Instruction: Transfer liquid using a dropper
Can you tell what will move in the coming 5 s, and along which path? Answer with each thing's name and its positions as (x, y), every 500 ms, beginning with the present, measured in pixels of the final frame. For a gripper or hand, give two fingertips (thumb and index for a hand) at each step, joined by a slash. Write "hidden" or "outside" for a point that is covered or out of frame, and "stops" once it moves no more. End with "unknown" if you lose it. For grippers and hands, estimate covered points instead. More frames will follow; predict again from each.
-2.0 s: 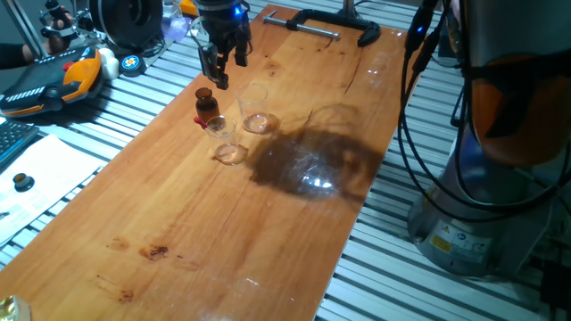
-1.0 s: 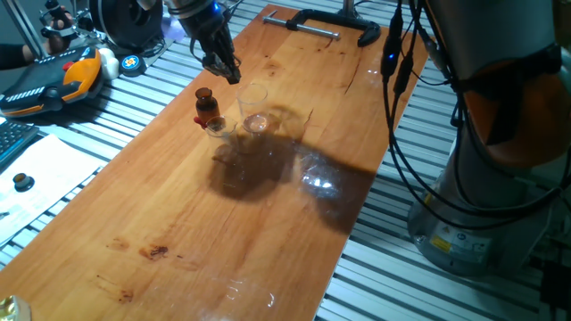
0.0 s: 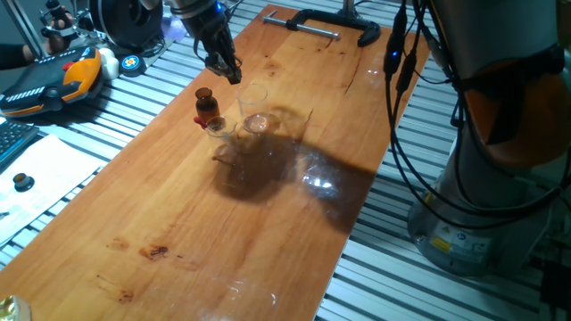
operator's hand: (47, 32)/(66, 21) (47, 31)/(66, 21) (44, 21)/(63, 13) (43, 10)/(61, 5) (39, 8)/(55, 5) (31, 12)/(49, 11) (31, 16)/(49, 14) (31, 19)/(49, 18) stops
gripper: (236, 81)/(236, 80) (236, 81)/(236, 80) (236, 81)/(236, 81) (236, 81)/(236, 81) (231, 81)/(231, 81) (208, 101)/(213, 90) (197, 115)/(204, 102) (193, 121)/(199, 107) (195, 126)/(200, 113) (197, 127)/(201, 119) (199, 123)/(199, 122)

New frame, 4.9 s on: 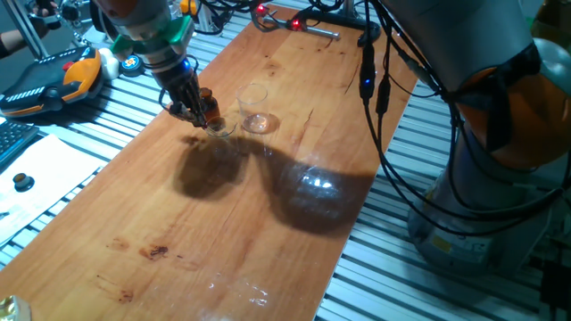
glass dropper with red bulb: (214, 134) (211, 123) (207, 105) (201, 91) (198, 86) (196, 85) (194, 86) (194, 86) (195, 87) (193, 81) (187, 68)
operator's hand: (31, 20)/(46, 21) (29, 14)/(43, 15) (25, 6)/(38, 7) outside outside outside outside outside outside outside outside
gripper: (199, 123)/(199, 122) (199, 115)/(199, 115) (198, 95)/(198, 95) (190, 77)/(190, 77) (184, 65)/(184, 65) (183, 66)/(183, 66) (181, 68)/(181, 68) (181, 68)/(181, 68) (181, 68)/(182, 67) (181, 66)/(181, 66) (176, 49)/(176, 48)

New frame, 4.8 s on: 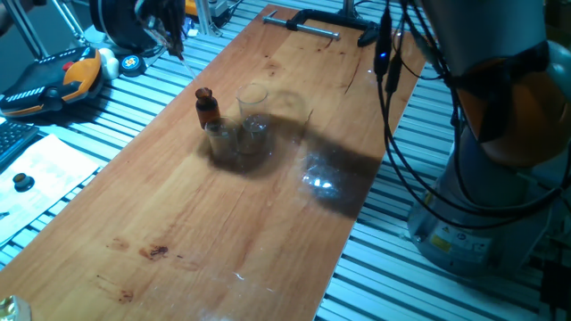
glass dropper with red bulb: (188, 70) (185, 67) (183, 69) (187, 76) (192, 82) (194, 85) (194, 84) (195, 86) (197, 89) (199, 93) (200, 95)
operator's hand: outside outside (20, 3)/(34, 2) (23, 6)/(36, 4) (26, 9)/(40, 8) (27, 11)/(41, 9) (27, 11)/(41, 9) (27, 11)/(41, 9) (28, 13)/(42, 11) stops
gripper: (177, 52)/(178, 52) (175, 49)/(175, 48) (173, 52)/(173, 52) (178, 63)/(179, 63) (185, 71)/(185, 71) (186, 73)/(186, 73) (185, 74)/(186, 72) (186, 74)/(186, 73) (188, 77)/(189, 77) (191, 81)/(191, 80) (192, 83)/(193, 81)

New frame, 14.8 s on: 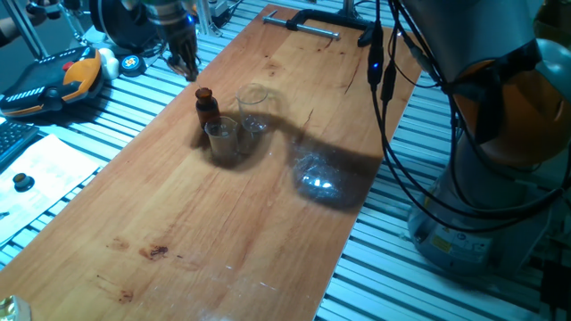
glass dropper with red bulb: (198, 88) (194, 75) (193, 67) (195, 63) (206, 64) (218, 67) (227, 73) (230, 79) (233, 86) (234, 92) (235, 97)
operator's hand: (29, 13)/(43, 12) (25, 6)/(39, 4) (24, 4)/(38, 3) (25, 3)/(39, 2) (30, 4)/(44, 2) (36, 6)/(50, 3) (40, 9)/(55, 5) (43, 10)/(58, 7) (45, 12)/(60, 8) (46, 14)/(61, 11) (47, 16)/(62, 13)
gripper: (193, 80)/(194, 77) (188, 65)/(189, 62) (184, 57)/(186, 54) (186, 53)/(187, 51) (199, 54)/(200, 52) (212, 58)/(213, 56) (221, 66)/(222, 64) (223, 70)/(224, 68) (226, 76)/(227, 74) (229, 82)/(230, 79) (229, 87)/(230, 84)

